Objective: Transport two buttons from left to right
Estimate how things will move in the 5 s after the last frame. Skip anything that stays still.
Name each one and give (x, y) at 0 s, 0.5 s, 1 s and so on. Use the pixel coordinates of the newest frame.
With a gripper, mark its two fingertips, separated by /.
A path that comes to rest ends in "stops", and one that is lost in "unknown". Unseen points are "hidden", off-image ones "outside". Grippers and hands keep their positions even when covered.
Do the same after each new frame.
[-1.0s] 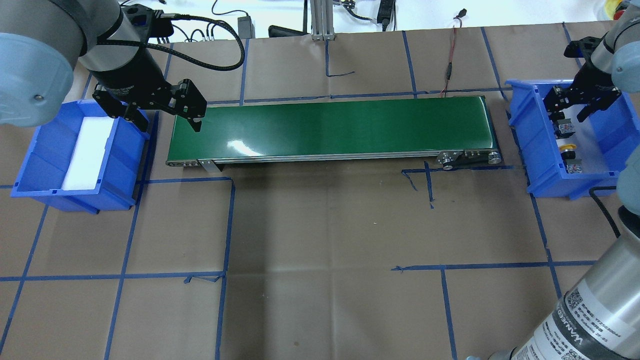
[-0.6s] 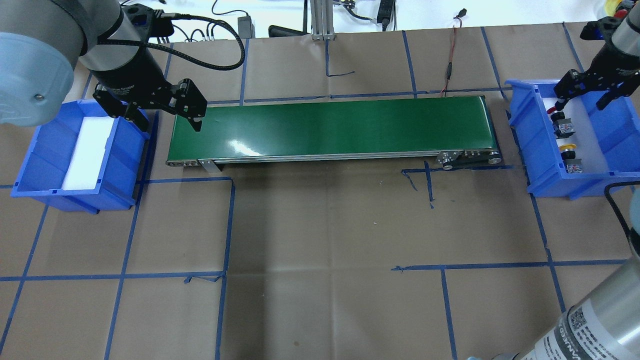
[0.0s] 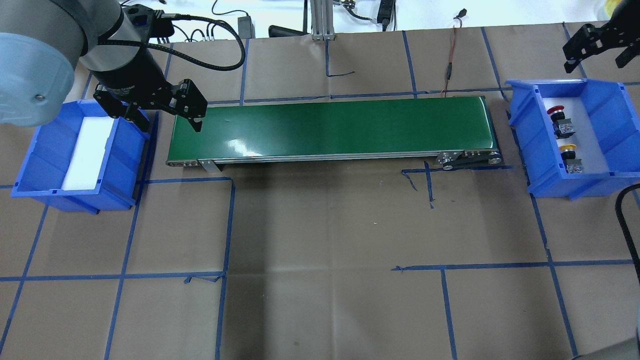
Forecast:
robot's right gripper: (569, 68)/(616, 64) (488, 68)/(541, 68) (414, 100)/(468, 94) (413, 112)/(468, 106) (435, 135)/(492, 131) (442, 128)/(499, 125) (421, 128)/(475, 127) (421, 127)/(475, 126) (428, 128)/(482, 125) stops

